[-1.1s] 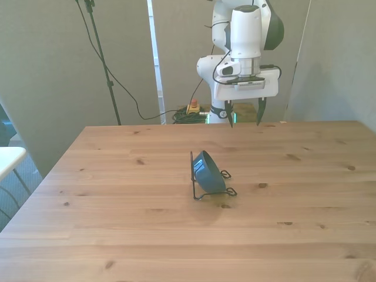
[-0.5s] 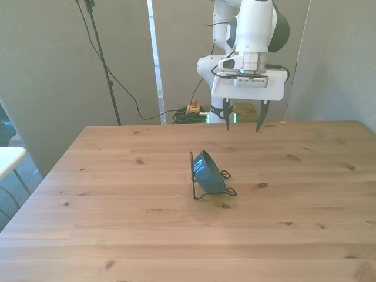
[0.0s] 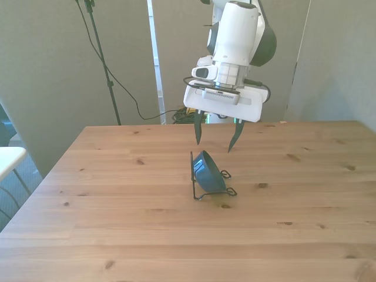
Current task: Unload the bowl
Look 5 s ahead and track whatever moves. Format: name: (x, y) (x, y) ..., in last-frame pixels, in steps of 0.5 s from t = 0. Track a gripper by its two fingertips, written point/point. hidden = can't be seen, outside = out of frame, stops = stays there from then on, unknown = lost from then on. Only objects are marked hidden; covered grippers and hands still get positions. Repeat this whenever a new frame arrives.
blue bowl: (209, 172) (209, 172) (209, 172) (209, 172) (210, 170) (210, 166) (211, 163) (237, 160) (262, 157) (282, 155) (282, 157)
gripper: (201, 141)/(229, 148) (201, 147)/(229, 157) (193, 143)/(218, 156) (189, 147)/(213, 161) (185, 147)/(209, 161) (187, 150)/(202, 159) (192, 152)/(197, 156) (202, 148)/(202, 148) (250, 147)/(250, 147) (261, 154)/(261, 154) (262, 158)/(262, 158)

